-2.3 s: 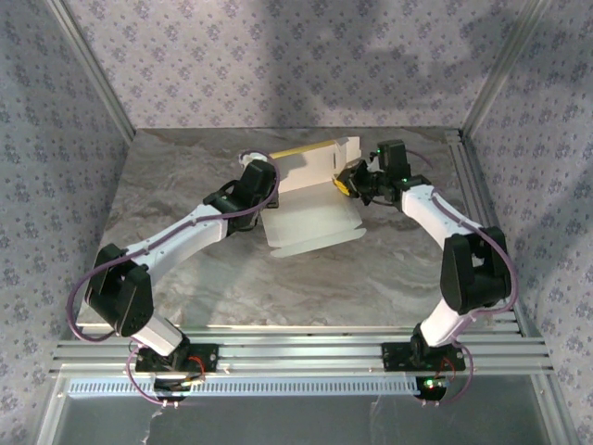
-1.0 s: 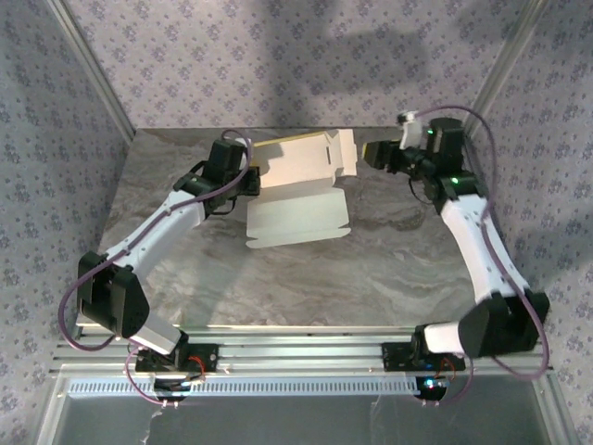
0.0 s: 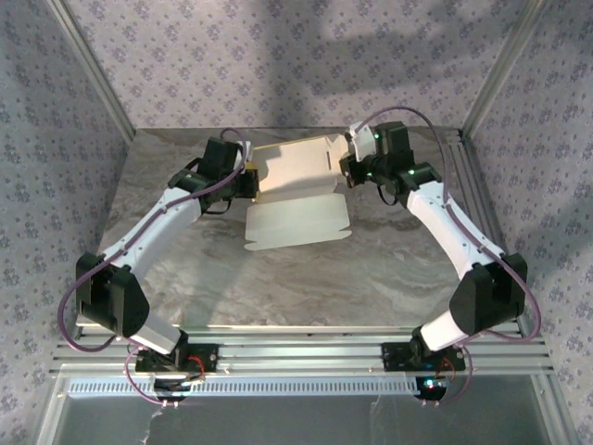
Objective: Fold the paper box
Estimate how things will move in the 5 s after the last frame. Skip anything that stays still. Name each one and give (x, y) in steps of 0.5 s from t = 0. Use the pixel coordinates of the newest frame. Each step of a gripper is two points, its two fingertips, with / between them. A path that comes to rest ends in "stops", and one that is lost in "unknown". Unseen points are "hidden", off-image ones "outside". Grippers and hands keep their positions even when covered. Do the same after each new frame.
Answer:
yellow and white paper box: (296, 192) (295, 195) (293, 197) (292, 199) (294, 202) (292, 201) (291, 203) stops
robot's left gripper: (254, 183)/(255, 183) (258, 185)/(258, 185) (255, 184)/(256, 184) (258, 187)/(258, 187) (267, 180)/(268, 180) (268, 182)/(268, 182) stops
robot's right gripper: (341, 163)/(342, 163) (335, 170)/(335, 170) (318, 180)/(332, 172) (362, 152)/(373, 145) (343, 167)/(346, 163) (335, 176)/(338, 170) (327, 180)/(333, 172) (325, 182)/(334, 172) (322, 188)/(331, 176) stops

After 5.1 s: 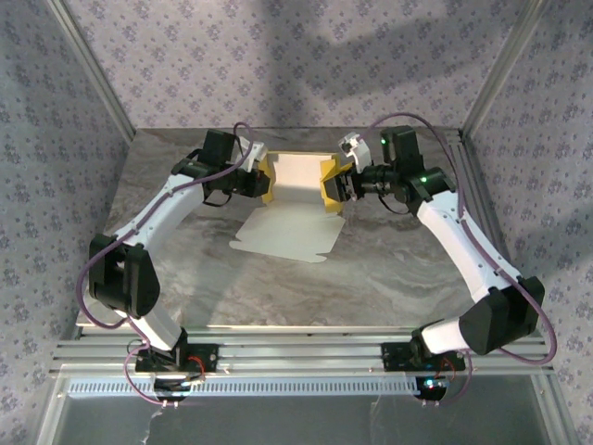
yellow and white paper box: (295, 206) (298, 204) (302, 203) (306, 203) (310, 204) (311, 206) (310, 210) (309, 211) (309, 211) (310, 209) (311, 205)
robot's left gripper: (269, 186)/(269, 186) (270, 184)/(271, 184) (270, 188)/(271, 188) (269, 187)/(270, 187) (269, 188)/(270, 188) (270, 189)/(271, 189) (271, 195)/(272, 195) stops
robot's right gripper: (322, 185)/(334, 177) (326, 178)/(336, 172) (332, 175)/(340, 171) (336, 172)/(343, 168) (339, 171)/(345, 168) (344, 169)/(348, 168) (342, 177)/(348, 175) (340, 187)/(344, 185) (345, 181)/(346, 180) (337, 191)/(347, 187) (337, 192)/(347, 190)

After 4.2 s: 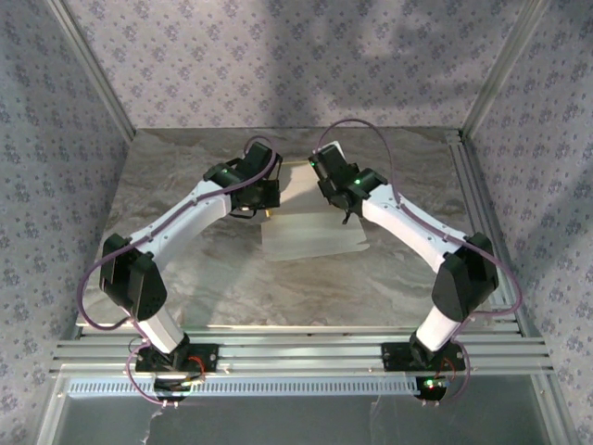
yellow and white paper box: (309, 210) (311, 207) (312, 204) (312, 203) (312, 204) (312, 205) (313, 204) (313, 203) (314, 203) (317, 202) (319, 202)
robot's right gripper: (343, 179)/(344, 179) (332, 201)/(342, 197) (338, 177)/(348, 175) (335, 177)/(343, 175) (340, 180)/(340, 180) (343, 181)/(343, 181) (339, 183)/(344, 182) (342, 183)/(343, 183) (342, 175)/(343, 174) (346, 181)/(354, 177) (345, 173)/(358, 169)

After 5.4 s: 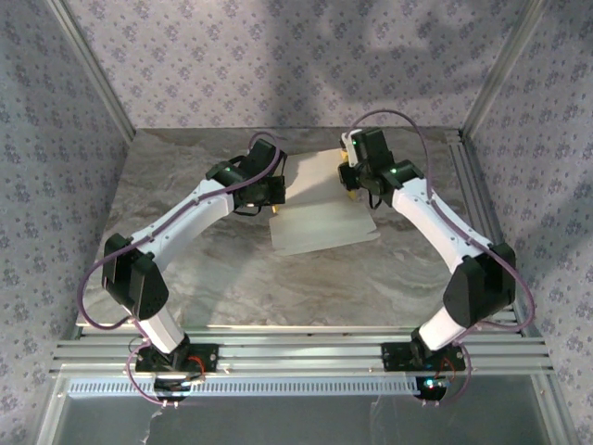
robot's left gripper: (274, 195)/(275, 195) (276, 194)/(277, 194) (275, 196)/(276, 196) (276, 196)/(276, 196) (277, 196)/(278, 196) (278, 196)/(279, 196) (276, 197)/(277, 197) (276, 197)/(277, 197) (276, 196)/(277, 196) (264, 200)/(280, 199) (247, 186)/(265, 185)
robot's right gripper: (345, 172)/(353, 169) (350, 169)/(352, 169) (348, 163)/(357, 161) (348, 166)/(356, 164) (351, 164)/(352, 164) (353, 165)/(354, 165) (346, 190)/(361, 186) (348, 187)/(356, 185) (350, 182)/(351, 182) (349, 199)/(350, 199) (355, 216)/(355, 216)

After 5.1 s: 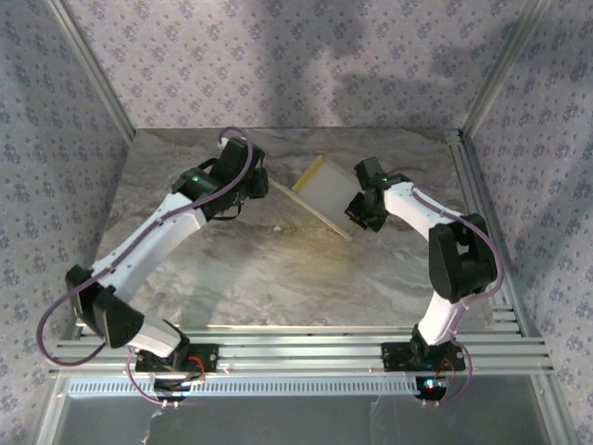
yellow and white paper box: (325, 197) (330, 220) (330, 220) (331, 219) (332, 216) (330, 214) (325, 221) stops
robot's left gripper: (241, 182)/(260, 180) (246, 187)/(264, 186) (268, 215)/(285, 216) (277, 226)/(294, 228) (271, 225)/(288, 227) (260, 231)/(277, 232) (290, 255)/(305, 256) (305, 259)/(319, 259) (309, 254)/(320, 253) stops
robot's right gripper: (356, 223)/(357, 223) (333, 231)/(345, 259) (369, 200)/(390, 205) (359, 211)/(373, 212) (362, 220)/(365, 221) (358, 240)/(358, 240) (344, 252)/(348, 256) (341, 260)/(351, 273) (336, 260)/(340, 266) (334, 262)/(338, 268) (333, 267)/(337, 273)

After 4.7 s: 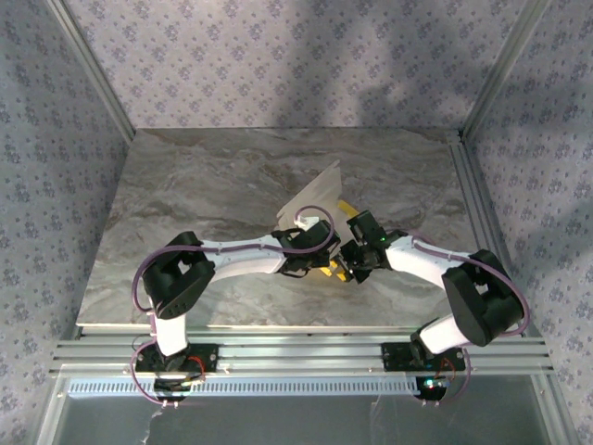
robot's left gripper: (313, 255)/(320, 255) (314, 256)/(319, 255) (315, 256)/(319, 255) (316, 255)/(319, 255) (316, 254)/(319, 254) (317, 254)/(319, 254) (299, 246)/(307, 245) (302, 264)/(313, 264) (300, 265)/(312, 265) (266, 237)/(278, 234) (253, 219)/(265, 220)
robot's right gripper: (334, 266)/(338, 273) (333, 267)/(336, 272) (331, 268)/(334, 273) (330, 267)/(333, 273) (328, 269)/(330, 272) (327, 269)/(329, 273) (319, 257)/(328, 276) (369, 227)/(381, 237) (369, 234)/(379, 237) (352, 240)/(363, 243) (374, 205)/(387, 207)

